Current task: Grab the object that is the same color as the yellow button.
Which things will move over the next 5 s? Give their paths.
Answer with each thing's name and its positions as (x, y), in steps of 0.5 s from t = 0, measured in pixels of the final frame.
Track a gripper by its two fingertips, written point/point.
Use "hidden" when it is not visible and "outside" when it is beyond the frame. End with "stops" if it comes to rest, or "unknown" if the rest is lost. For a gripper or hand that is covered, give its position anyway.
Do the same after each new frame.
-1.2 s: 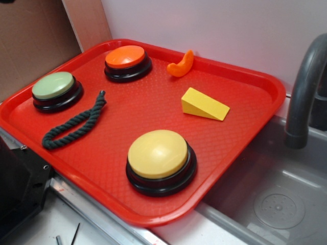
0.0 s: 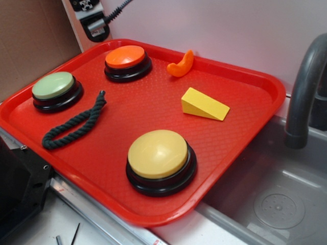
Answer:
robot's right gripper: (97, 9)/(107, 33) (111, 32)/(118, 55) (176, 74)/(175, 102) (207, 81)/(202, 112) (209, 92)/(198, 119) (198, 89)/(187, 117) (199, 99)/(190, 125) (196, 99)/(194, 126) (190, 91)/(203, 115) (191, 99)/(205, 122) (196, 101)/(208, 119)

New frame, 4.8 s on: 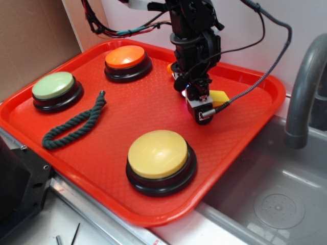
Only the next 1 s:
yellow wedge block: (204, 101) (188, 102) (141, 69)
robot's right gripper: (195, 100)/(208, 120) (193, 101)/(204, 119) (136, 67)/(152, 81)

